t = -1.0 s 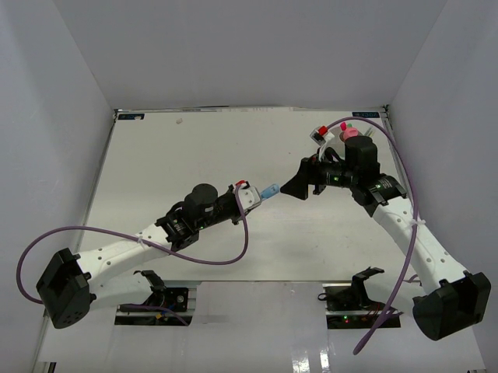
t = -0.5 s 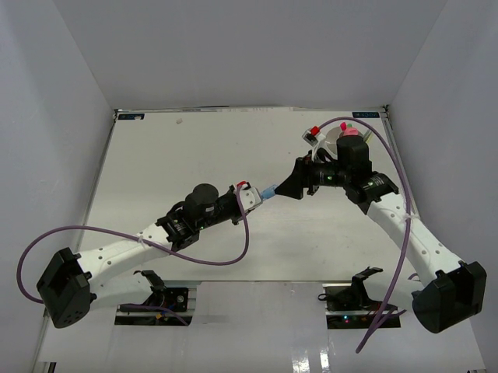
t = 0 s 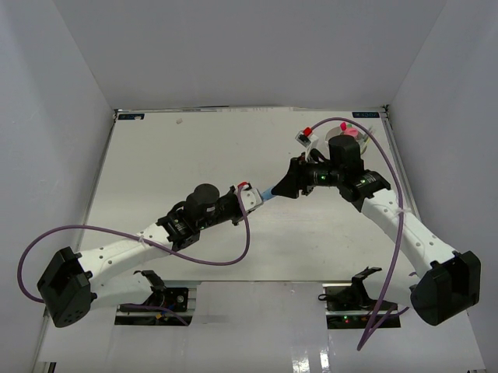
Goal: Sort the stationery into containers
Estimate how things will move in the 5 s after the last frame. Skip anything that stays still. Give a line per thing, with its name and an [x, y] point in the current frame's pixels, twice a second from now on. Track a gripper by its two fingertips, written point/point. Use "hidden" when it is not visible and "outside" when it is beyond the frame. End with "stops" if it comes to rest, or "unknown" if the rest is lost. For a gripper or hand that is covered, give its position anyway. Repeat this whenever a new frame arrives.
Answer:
blue correction tape: [270, 194] [270, 194] [269, 196] [266, 199] [262, 202] [257, 203] [255, 204] [270, 198] [313, 175] [340, 153] [341, 154]
robot's left gripper: [258, 198]/[261, 204] [258, 198]/[261, 204] [257, 200]/[260, 206] [255, 205]/[257, 211] [250, 207]/[252, 212] [246, 208]/[249, 214] [243, 209]/[246, 214] [253, 183]/[264, 205] [250, 178]/[267, 201] [230, 177]/[252, 190] [226, 178]/[249, 190]
robot's right gripper: [271, 191]/[278, 186] [271, 191]/[273, 189] [269, 193]/[270, 192] [264, 197]/[266, 196] [259, 199]/[261, 198] [255, 201]/[257, 200] [251, 202]/[253, 200] [267, 198]/[269, 197] [320, 167]/[323, 167] [343, 145]/[347, 146] [340, 147]/[344, 147]

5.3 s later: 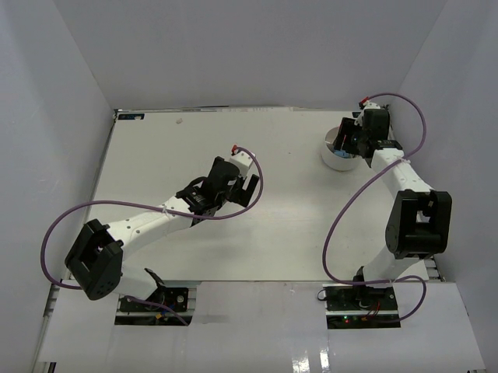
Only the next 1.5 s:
robot's left gripper: [226, 178]/[249, 190] [217, 171]/[241, 179] [162, 147]/[190, 145] [149, 174]/[176, 171]
robot's right gripper: [335, 143]/[351, 146] [358, 130]/[387, 131] [380, 165]/[415, 166] [363, 191]/[395, 188]

